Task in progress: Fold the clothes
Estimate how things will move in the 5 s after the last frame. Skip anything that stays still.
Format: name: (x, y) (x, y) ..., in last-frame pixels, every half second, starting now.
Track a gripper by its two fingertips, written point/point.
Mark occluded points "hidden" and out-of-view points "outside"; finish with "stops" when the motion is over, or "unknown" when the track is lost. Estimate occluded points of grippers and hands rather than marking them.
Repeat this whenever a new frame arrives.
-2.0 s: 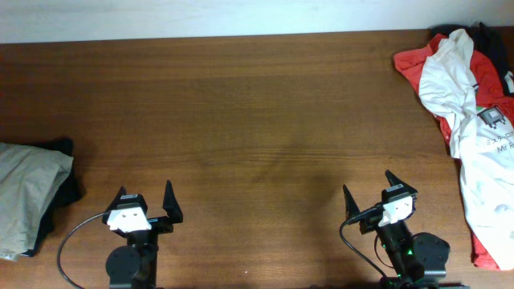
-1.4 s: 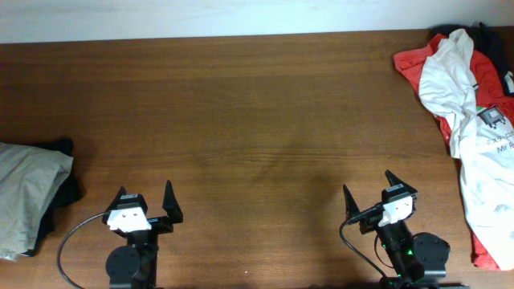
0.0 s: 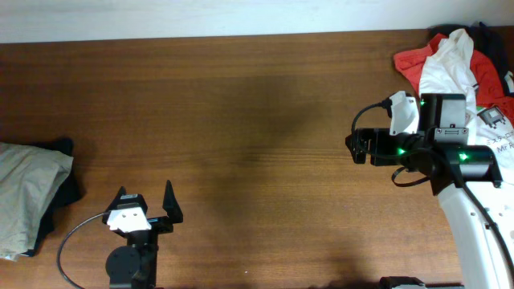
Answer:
white printed T-shirt: (480, 144) (480, 144) (480, 144) (480, 144) (480, 144) (480, 144) (480, 144) (480, 140) (479, 132) (450, 124) (353, 108)
robot's left gripper: (125, 188)/(168, 182) (132, 184)/(174, 181) (168, 141)/(204, 142) (189, 140)/(223, 144) (190, 143)/(224, 148) (191, 144)/(224, 148) (191, 141)/(224, 146) (191, 141)/(224, 145) (191, 139)/(224, 143) (191, 135)/(224, 140) (180, 121)/(216, 125)
robot's right gripper: (348, 141)/(385, 140) (347, 154)/(384, 155) (386, 120)/(425, 131) (445, 118)/(480, 141) (474, 104)/(508, 127) (452, 111)/(478, 130) (459, 117)/(481, 134) (456, 130)/(456, 130) (470, 100)/(470, 101) (435, 66)/(435, 66) (295, 89)/(296, 89)

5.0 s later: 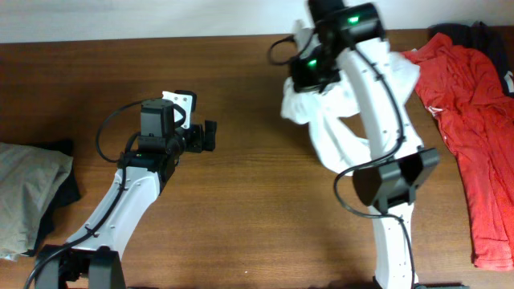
white printed T-shirt: (353, 108) (265, 138) (253, 154) (253, 154) (253, 154) (247, 147) (233, 130) (221, 117) (223, 119) (237, 119) (279, 87)
robot's left gripper: (180, 121)/(216, 125) (144, 116)/(181, 114) (140, 109)/(178, 107) (165, 117)/(198, 117) (244, 114)/(270, 124) (276, 127)/(281, 129) (236, 35)/(236, 35) (192, 46)/(192, 46) (201, 68)/(201, 68) (207, 69)/(207, 69) (219, 58)/(219, 58)
robot's right gripper: (295, 89)/(296, 89) (219, 153)/(221, 151) (317, 133)/(354, 136) (288, 111)/(319, 114) (300, 62)/(339, 59) (293, 61)/(328, 58) (298, 60)/(319, 59) (280, 95)/(312, 92) (258, 105)/(279, 103) (290, 103)/(290, 103) (342, 29)/(343, 29)

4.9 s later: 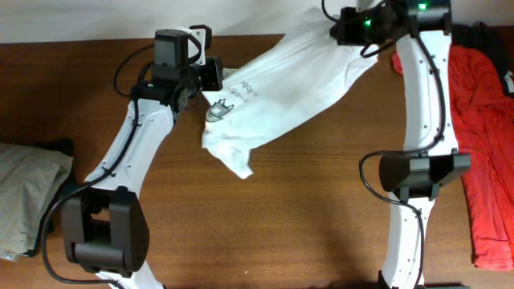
white printed T-shirt: (281, 92) (269, 64) (329, 124) (371, 125) (278, 93) (294, 104) (309, 115) (302, 95) (288, 76) (266, 67) (247, 68)
robot's left gripper: (220, 66)/(220, 66) outside outside (167, 34)/(167, 34) (171, 39)/(171, 39) (232, 69)/(234, 69) (251, 103)/(269, 107) (254, 98)/(254, 98) (171, 6)/(171, 6) (116, 3)/(116, 3) outside
robot's right gripper: (336, 32)/(336, 33) (360, 12)/(360, 12) (417, 16)/(418, 16) (370, 35)/(371, 35) outside (360, 31)/(361, 31) (359, 35)/(360, 35) (359, 35)/(360, 35) (366, 32)/(367, 32) (380, 40)/(380, 40) (403, 33)/(403, 33)

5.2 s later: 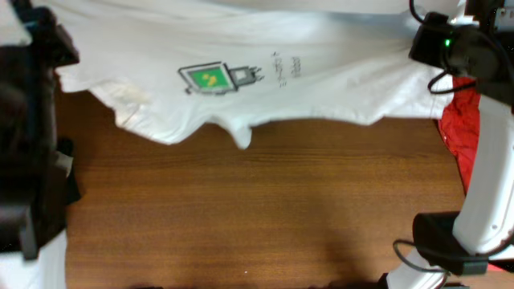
white printed T-shirt: (241, 68) (238, 99) (242, 114) (243, 115) (243, 115) (243, 115) (243, 115) (243, 115) (243, 112) (251, 85) (265, 106)
robot's left gripper: outside (109, 1)/(109, 1) (142, 38)/(157, 37) (180, 88)/(204, 90) (184, 88)/(211, 91) (180, 108)/(208, 111) (178, 113)/(206, 116) (182, 181)/(210, 182) (196, 170)/(196, 170) (167, 82)/(167, 82) (111, 28)/(111, 28)
robot's right gripper: (427, 41)/(428, 41) (367, 60)/(368, 60) (349, 51)/(386, 60) (371, 101)/(405, 114) (351, 109)/(391, 114) (358, 114)/(377, 124) (346, 114)/(346, 114) (356, 120)/(356, 120) (356, 121)/(356, 121) (409, 64)/(409, 64) (485, 36)/(485, 36)

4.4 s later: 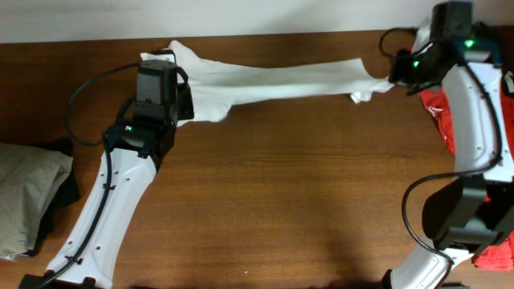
white printed T-shirt: (249, 83) (263, 103) (278, 124) (285, 138) (267, 140) (268, 149) stops
robot's left gripper: (169, 88)/(169, 88) (120, 26)/(120, 26) (40, 109)/(40, 109) (178, 71)/(178, 71) (165, 75)/(165, 75) (156, 111)/(171, 111) (147, 83)/(167, 83) (167, 87)/(187, 92) (192, 203)/(213, 205) (172, 212)/(195, 206) (184, 199)/(186, 197)
robot's right gripper: (399, 74)/(399, 74) (475, 34)/(475, 34) outside (411, 73)/(411, 73) (376, 95)/(376, 95) (382, 116)/(383, 116) (389, 76)/(396, 77) (380, 117)/(431, 121) (355, 204)/(393, 220) (367, 171)/(377, 178) (366, 170)/(373, 175)

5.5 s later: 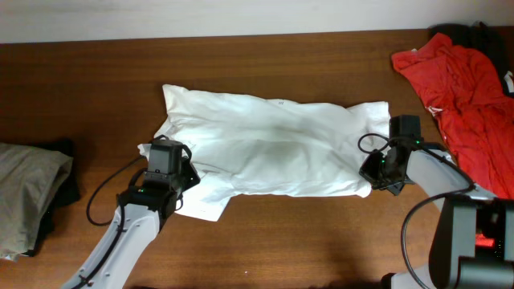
white printed T-shirt: (265, 149) (269, 144) (269, 136) (269, 127) (269, 124) (269, 124) (268, 123) (267, 121) stops
robot's left gripper: (183, 171)/(183, 171) (173, 140)/(173, 140) (170, 115)/(170, 115) (159, 97)/(159, 97) (162, 103)/(162, 103) (145, 112)/(164, 108) (146, 113)/(169, 109) (164, 113)/(190, 110) stops
robot's right gripper: (369, 179)/(370, 179) (382, 169)/(382, 169) (380, 133)/(380, 133) (372, 107)/(372, 107) (433, 124)/(460, 151) (385, 114)/(406, 135) (386, 103)/(400, 120) (378, 111)/(389, 128) (391, 92)/(400, 112) (409, 104)/(428, 127) (374, 111)/(378, 113)

